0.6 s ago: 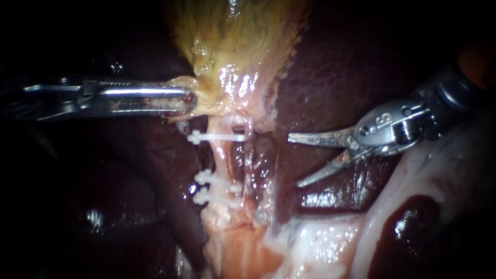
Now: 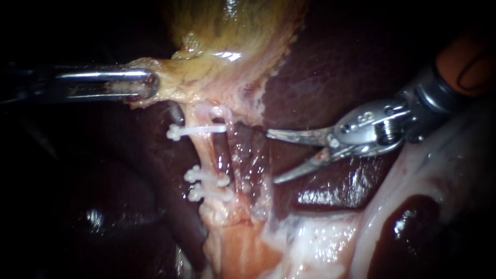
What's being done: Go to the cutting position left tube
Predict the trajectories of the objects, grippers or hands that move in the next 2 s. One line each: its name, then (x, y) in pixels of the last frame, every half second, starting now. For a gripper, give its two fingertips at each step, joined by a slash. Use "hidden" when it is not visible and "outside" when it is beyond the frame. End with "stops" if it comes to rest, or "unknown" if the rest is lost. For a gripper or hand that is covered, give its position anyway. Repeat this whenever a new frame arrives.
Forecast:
right gripper: (266, 133)/(273, 182) (219, 136)/(218, 183) (212, 138)/(202, 175) (178, 143)/(175, 181) (157, 146)/(159, 184)

